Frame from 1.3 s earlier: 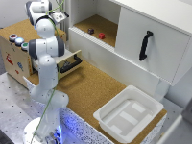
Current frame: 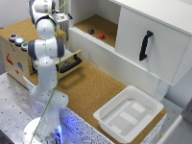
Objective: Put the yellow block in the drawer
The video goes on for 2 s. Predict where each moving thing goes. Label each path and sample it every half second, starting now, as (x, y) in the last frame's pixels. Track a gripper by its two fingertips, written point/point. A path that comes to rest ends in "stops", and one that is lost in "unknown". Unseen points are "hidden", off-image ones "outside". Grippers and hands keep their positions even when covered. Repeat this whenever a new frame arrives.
yellow block: hidden hidden (48, 45) (54, 54) (56, 56)
gripper: (51, 30)/(48, 31) (51, 35)/(48, 36) (51, 45)/(47, 46) (56, 50)/(52, 52) (58, 52)/(55, 54)

